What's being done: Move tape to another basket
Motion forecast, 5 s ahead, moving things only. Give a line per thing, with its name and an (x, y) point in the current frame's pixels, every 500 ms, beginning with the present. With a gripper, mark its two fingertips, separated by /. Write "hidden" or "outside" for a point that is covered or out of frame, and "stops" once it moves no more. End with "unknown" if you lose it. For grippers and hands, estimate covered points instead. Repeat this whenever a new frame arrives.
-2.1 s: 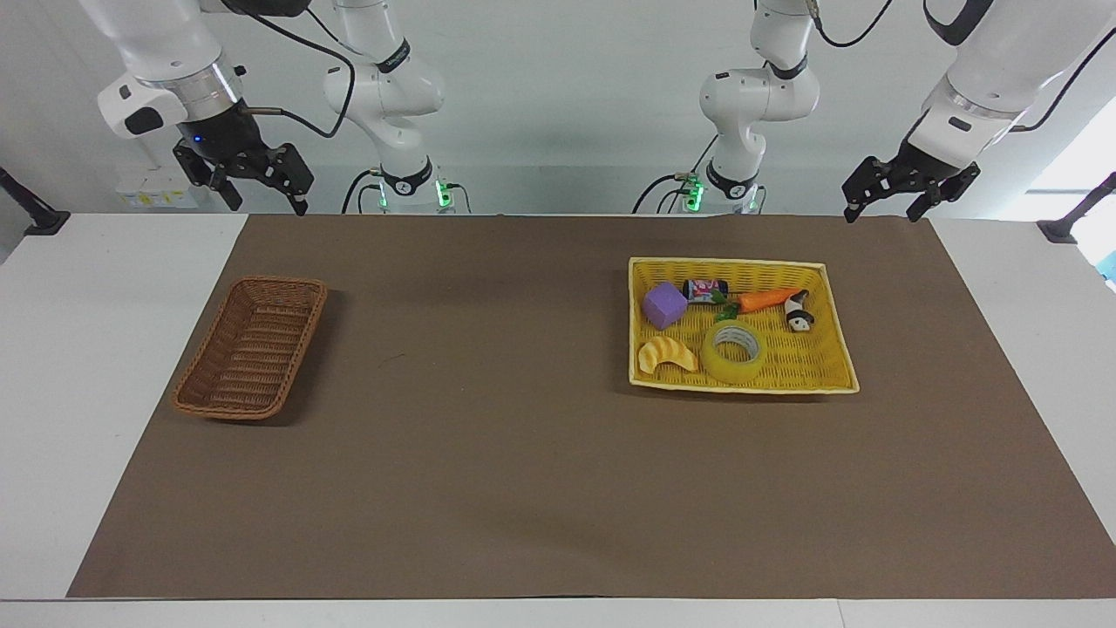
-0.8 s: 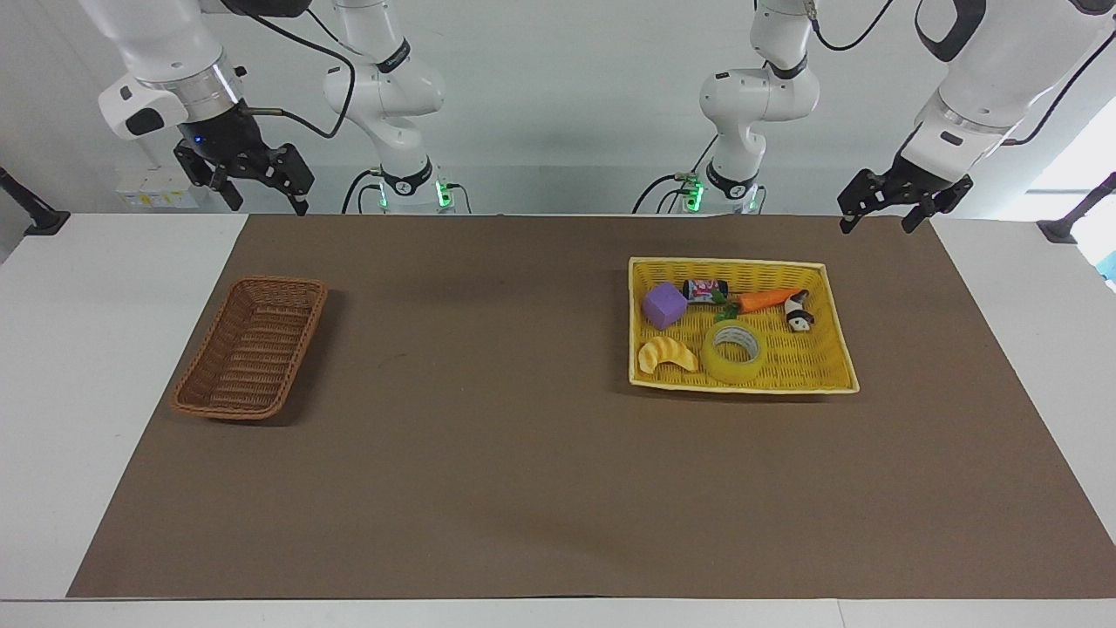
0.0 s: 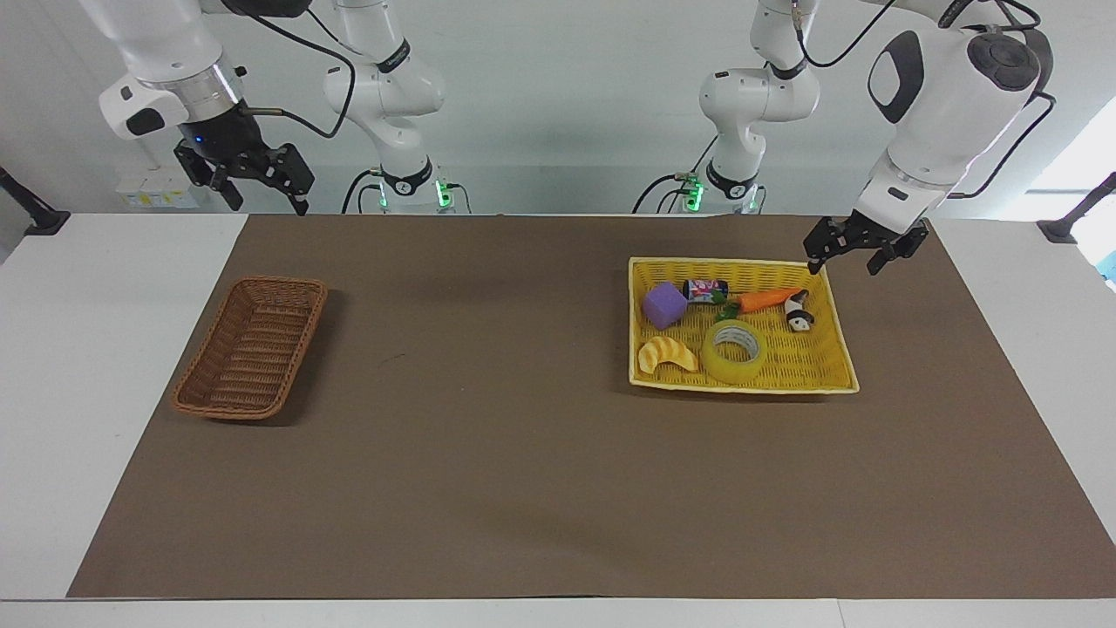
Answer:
yellow tape roll: (734, 352) (734, 352) (734, 352) (734, 352) (734, 352) (732, 349) (742, 346) (738, 326) (666, 305) (567, 272) (494, 229)
robot's left gripper: (815, 271)/(870, 271) (814, 290)/(868, 287) (781, 325)/(830, 319) (756, 340)/(800, 335) (741, 353)/(780, 348) (744, 358)/(756, 356) (756, 351)/(767, 350) (756, 335)/(768, 335) (680, 316)/(691, 318) (577, 286)/(588, 289) (499, 240)/(510, 245)
robot's right gripper: (240, 206)/(301, 211) (240, 206)/(301, 211) (241, 206)/(302, 211) (241, 206)/(302, 211) (241, 206)/(302, 211) (241, 205)/(302, 211) (241, 205)/(302, 211) (242, 205)/(302, 211) (297, 193)/(351, 188) (376, 192)/(417, 173) (405, 197)/(440, 176)

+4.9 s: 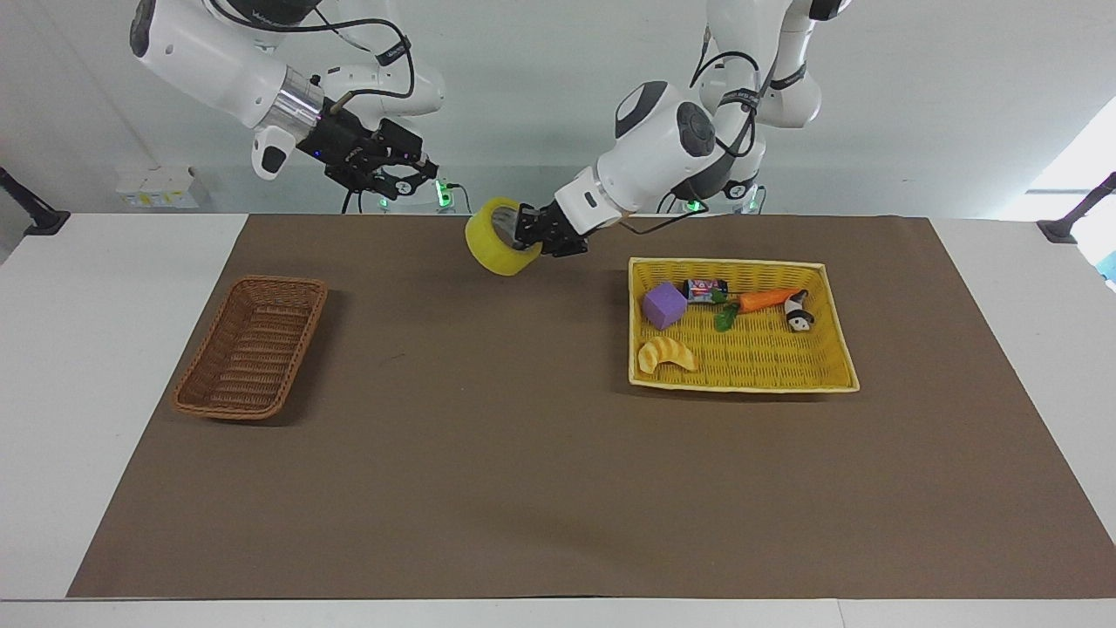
yellow tape roll: (504, 237) (462, 201) (444, 185) (430, 172) (427, 171) (402, 177) (321, 192) (247, 245) (216, 324) (222, 360) (238, 361)
robot's left gripper: (513, 252)/(524, 256) (472, 219)/(482, 225) (454, 205)/(464, 212) (436, 191)/(446, 198) (426, 171)/(453, 189) (500, 190)/(537, 205) (631, 251)/(672, 252) (741, 281)/(787, 286) (785, 276)/(837, 276) (815, 266)/(866, 264) (849, 227)/(903, 225)
robot's right gripper: (399, 195)/(435, 175) (413, 199)/(448, 177) (412, 199)/(447, 176) (421, 193)/(441, 180) (418, 193)/(438, 181) (411, 196)/(431, 184) (320, 211)/(342, 200) (228, 241)/(260, 236) (192, 342)/(225, 331) (206, 368)/(237, 354) (226, 368)/(256, 355)

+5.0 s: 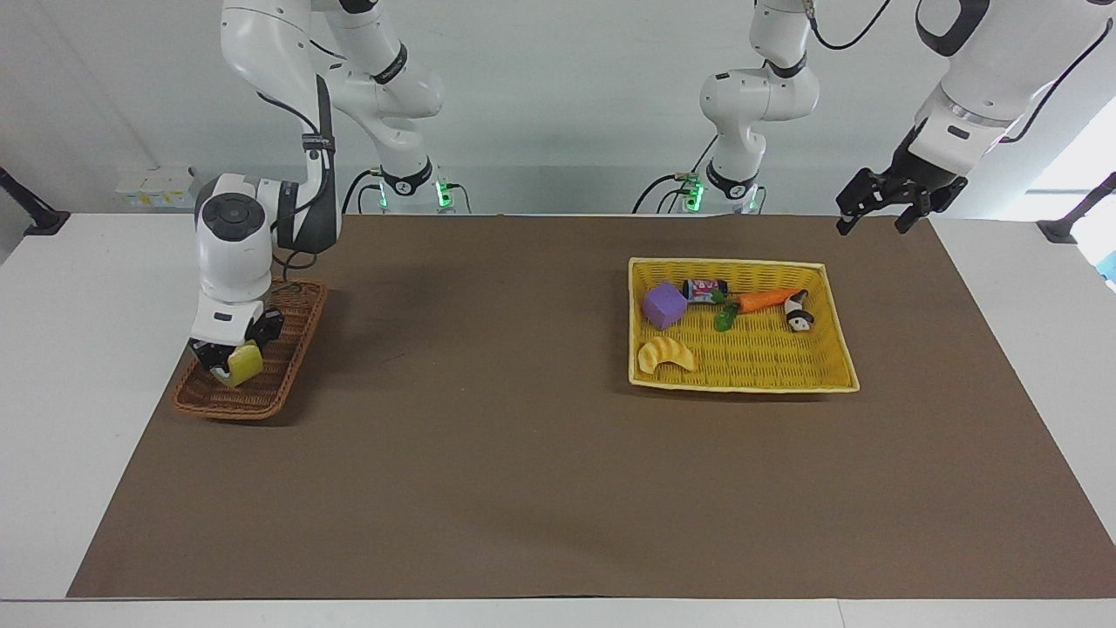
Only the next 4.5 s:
robot's left gripper: (846, 230)/(901, 228) (852, 212)/(907, 210) (871, 208)/(929, 203) (873, 211)/(931, 206) (869, 212)/(927, 208) (874, 226)/(932, 222) stops
robot's right gripper: (225, 369)/(254, 356) (220, 365)/(271, 344) (240, 332)/(298, 320) (301, 296)/(360, 299) (256, 235)/(321, 241) (243, 196)/(308, 206) (259, 182)/(319, 192) (256, 174)/(318, 182) stops

